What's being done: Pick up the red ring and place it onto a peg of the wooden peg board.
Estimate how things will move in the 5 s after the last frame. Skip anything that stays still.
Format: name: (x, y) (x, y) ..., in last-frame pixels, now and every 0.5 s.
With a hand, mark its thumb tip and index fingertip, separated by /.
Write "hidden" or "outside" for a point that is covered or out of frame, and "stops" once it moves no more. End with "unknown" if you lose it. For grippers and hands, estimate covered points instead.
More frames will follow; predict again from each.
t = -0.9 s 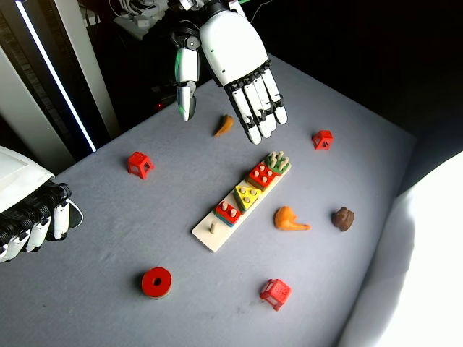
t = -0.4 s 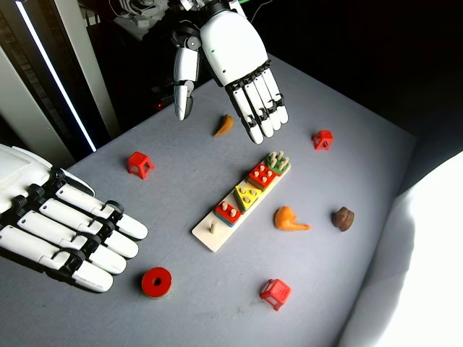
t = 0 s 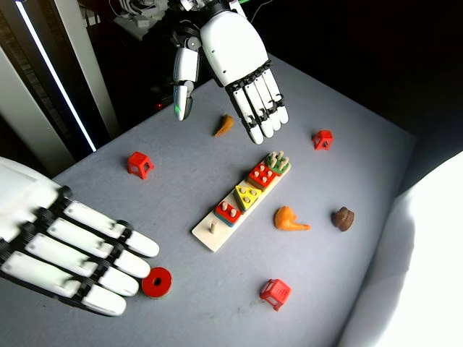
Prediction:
left robot hand: (98, 231)/(156, 250) (124, 255)/(181, 258) (137, 274)/(181, 288) (143, 284)/(181, 304) (141, 281)/(182, 298) (143, 278)/(187, 291) (144, 278)/(178, 289) (145, 278)/(169, 287) (161, 265)/(186, 276) (202, 215)/(228, 222) (206, 219)/(232, 223)
right robot hand: (181, 118)/(259, 142) (184, 119)/(262, 140) (187, 119)/(264, 140) (189, 119)/(265, 140) (188, 119)/(265, 140) (189, 119)/(265, 140) stops

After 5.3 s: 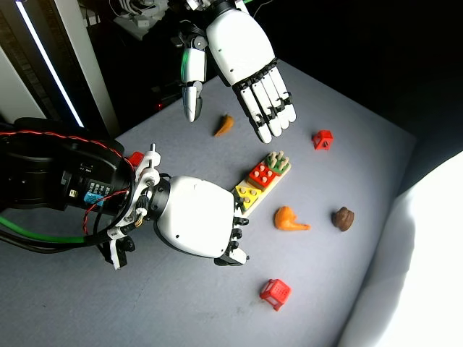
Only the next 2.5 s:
left robot hand: (208, 221)/(234, 224) (208, 222)/(236, 226) (207, 223)/(254, 228) (199, 223)/(257, 230) (127, 221)/(154, 234) (83, 220)/(93, 237)

